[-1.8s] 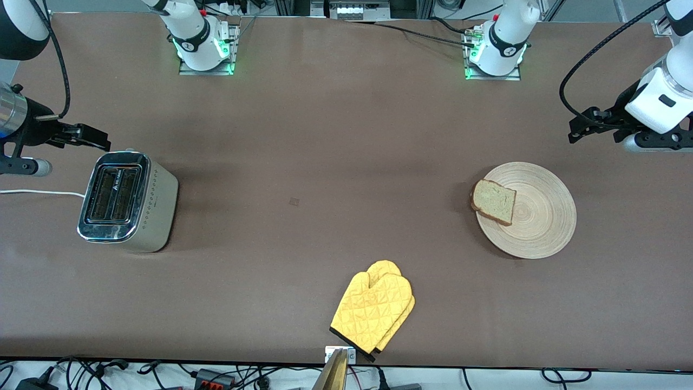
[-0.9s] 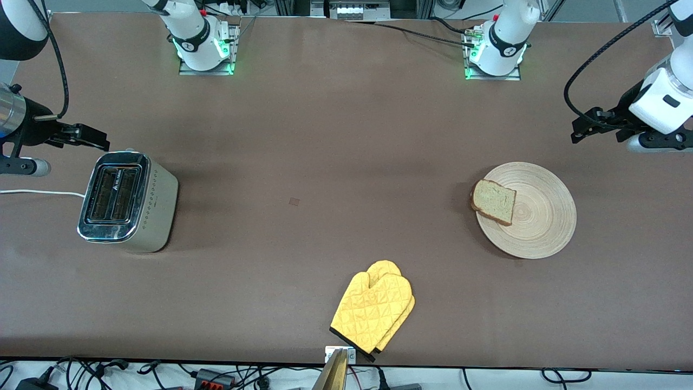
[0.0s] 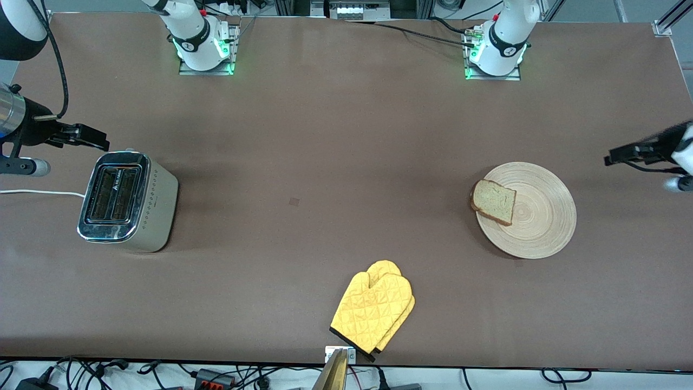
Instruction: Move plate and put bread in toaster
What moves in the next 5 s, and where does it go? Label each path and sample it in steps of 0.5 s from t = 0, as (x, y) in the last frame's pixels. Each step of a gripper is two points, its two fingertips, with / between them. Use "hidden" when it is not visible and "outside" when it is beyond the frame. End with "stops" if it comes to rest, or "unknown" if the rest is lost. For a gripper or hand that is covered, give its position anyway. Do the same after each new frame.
round wooden plate: (526, 210) (526, 210) (526, 210) (526, 210) (526, 210) (525, 212) (509, 215) (468, 209) (415, 205) (373, 207) (351, 202)
slice of bread: (494, 202) (494, 202) (494, 202) (494, 202) (495, 202) (493, 205) (476, 208) (437, 198) (386, 193) (344, 199) (321, 195)
robot's left gripper: (608, 163)/(644, 162) (617, 188)/(631, 190) (587, 207)/(592, 210) (575, 210)/(580, 212) (563, 210)/(565, 212) (562, 212)/(563, 212) (554, 212)/(554, 212) (511, 214)/(511, 215) (451, 212)/(452, 213) (411, 211)/(412, 212) (390, 203)/(391, 203)

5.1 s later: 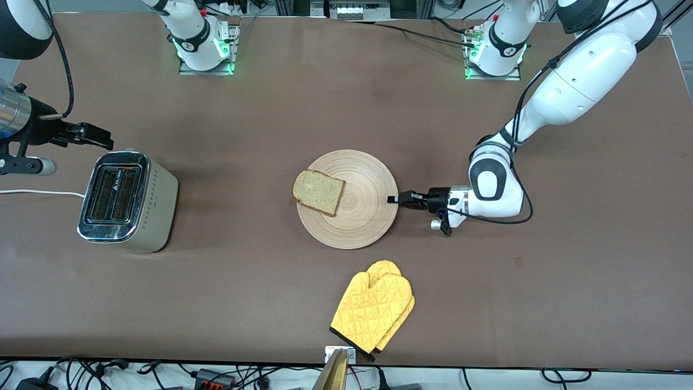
robot's left gripper: (388, 201)/(388, 201) (386, 198)/(391, 202) (419, 199)/(423, 208) (487, 198)/(492, 215) (547, 181)/(553, 201) (582, 163)/(603, 181) (588, 148)/(624, 157) (587, 165)/(631, 164) (593, 157)/(635, 153) stops
robot's right gripper: (69, 143)/(110, 146) (87, 145)/(124, 147) (97, 145)/(134, 146) (132, 146)/(164, 149) (178, 158)/(209, 165) (213, 163)/(239, 170) (250, 165)/(272, 174) (255, 168)/(277, 176) (256, 175)/(279, 179) (274, 173)/(299, 176) (283, 182)/(308, 185)

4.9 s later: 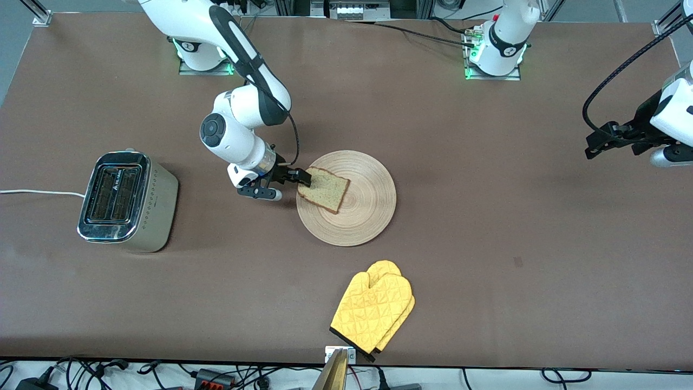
robot's right gripper: (283, 182)/(308, 185) (287, 180)/(311, 183) (290, 182)/(311, 184) (290, 183)/(309, 185) (292, 180)/(309, 182) (290, 179)/(307, 181) (292, 180)/(305, 181) (293, 180)/(305, 181) (294, 180)/(304, 181) stops

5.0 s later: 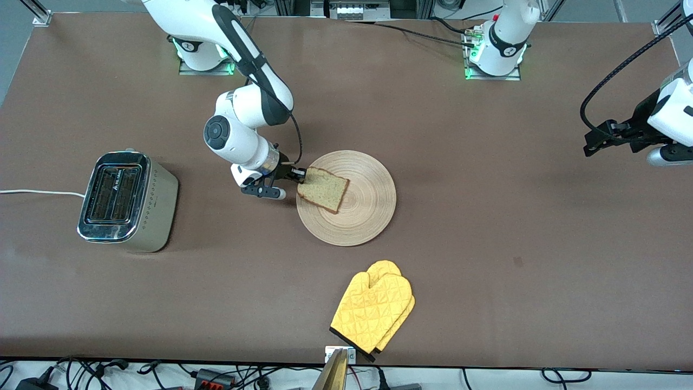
slice of bread: (324, 190) (308, 191) (250, 179) (192, 167) (141, 160) (124, 170) (110, 182) (102, 193) (112, 197) stops
robot's right gripper: (299, 181)/(301, 181) (286, 183)/(287, 183) (243, 179)/(244, 180) (165, 164)/(167, 164) (111, 156)/(113, 156) (60, 160)/(62, 160) (57, 181)/(59, 181) (64, 194)/(66, 193) (79, 198)/(81, 198) (71, 201)/(99, 196) (71, 200)/(110, 193)

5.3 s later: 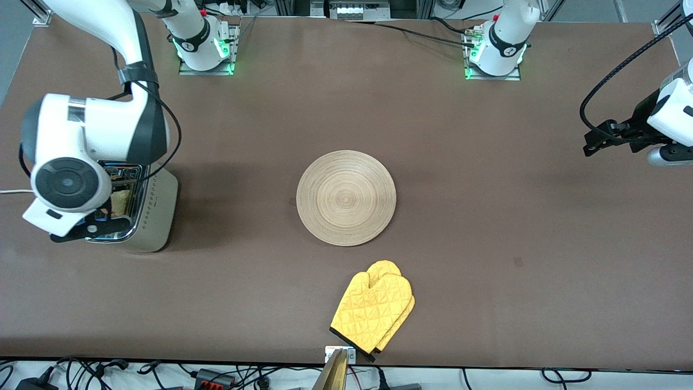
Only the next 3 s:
robot's right gripper: (67, 191)/(112, 186) (43, 170)/(92, 168) outside/(46, 130) (3, 122)/(51, 120) (20, 136)/(64, 136) (37, 138)/(81, 137) (26, 136)/(69, 137)

